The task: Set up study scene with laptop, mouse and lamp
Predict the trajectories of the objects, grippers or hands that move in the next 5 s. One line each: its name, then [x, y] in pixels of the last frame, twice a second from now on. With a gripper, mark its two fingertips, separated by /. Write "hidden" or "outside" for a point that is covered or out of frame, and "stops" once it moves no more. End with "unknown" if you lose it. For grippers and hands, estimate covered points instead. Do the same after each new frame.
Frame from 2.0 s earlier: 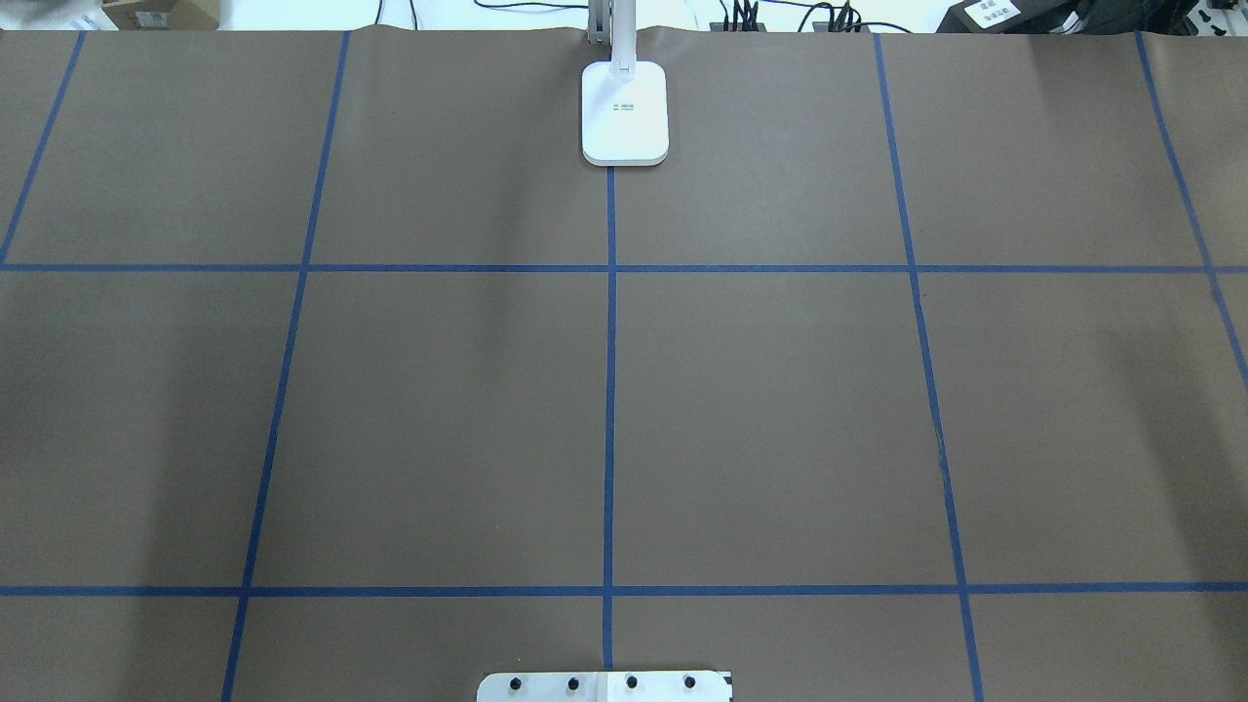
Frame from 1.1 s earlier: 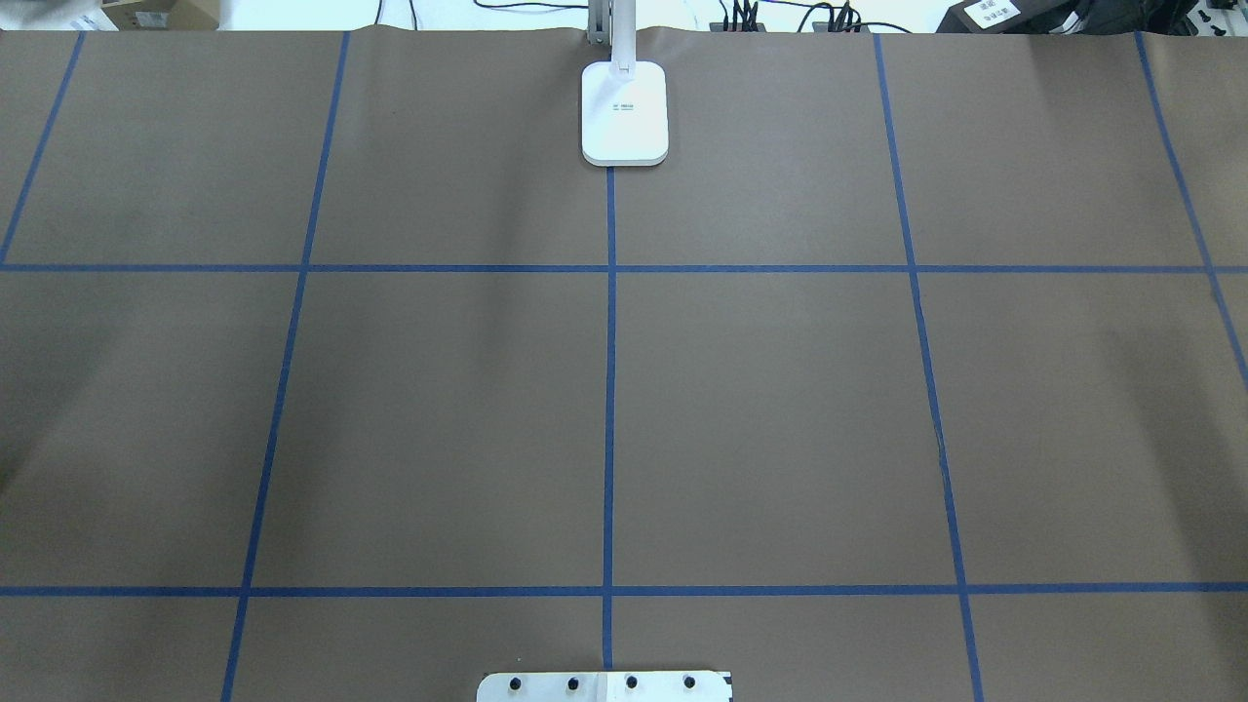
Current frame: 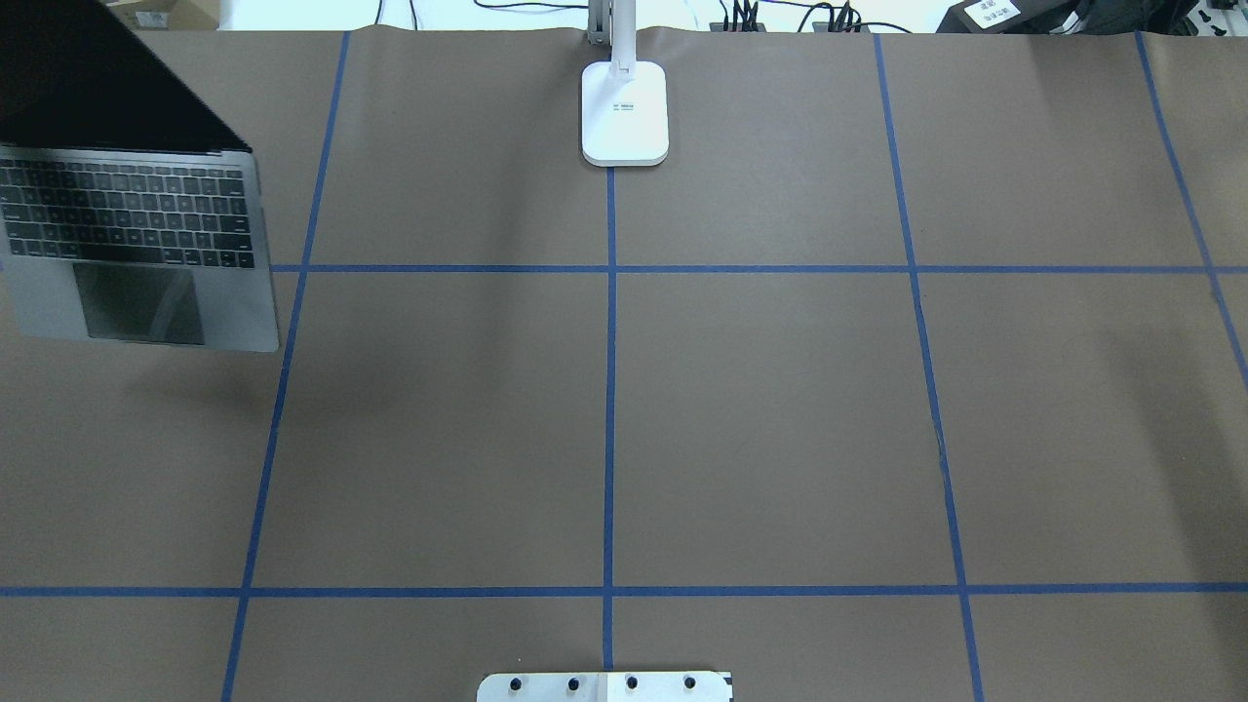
grey open laptop: [113, 175] [273, 212] [420, 246] [450, 251] [474, 257] stops
left gripper: outside outside [373, 106]/[381, 93] [416, 118]/[423, 104] [452, 130]/[458, 116] [458, 141]/[464, 127] [458, 146]/[466, 124] [458, 152]/[472, 103] [458, 156]/[476, 90] outside outside

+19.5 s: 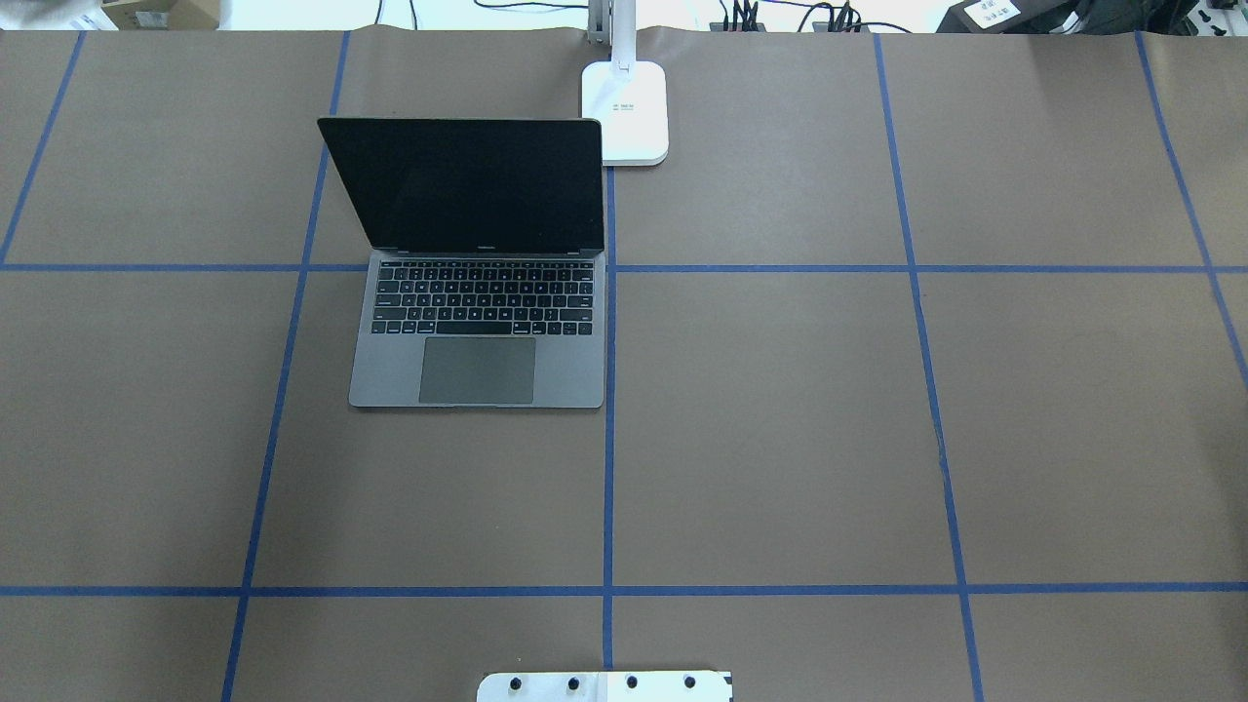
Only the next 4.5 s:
black mouse pad: hidden [1238, 460] [1175, 295] [996, 227] [860, 259] [778, 324] [775, 298] [743, 298] [710, 298] [688, 298]
right gripper: outside outside outside [1062, 188]/[1056, 176] [913, 216]/[907, 205] [815, 280]/[810, 268] [800, 269]/[794, 256] [749, 274]/[743, 259] [698, 278]/[692, 263] [663, 281]/[657, 265]

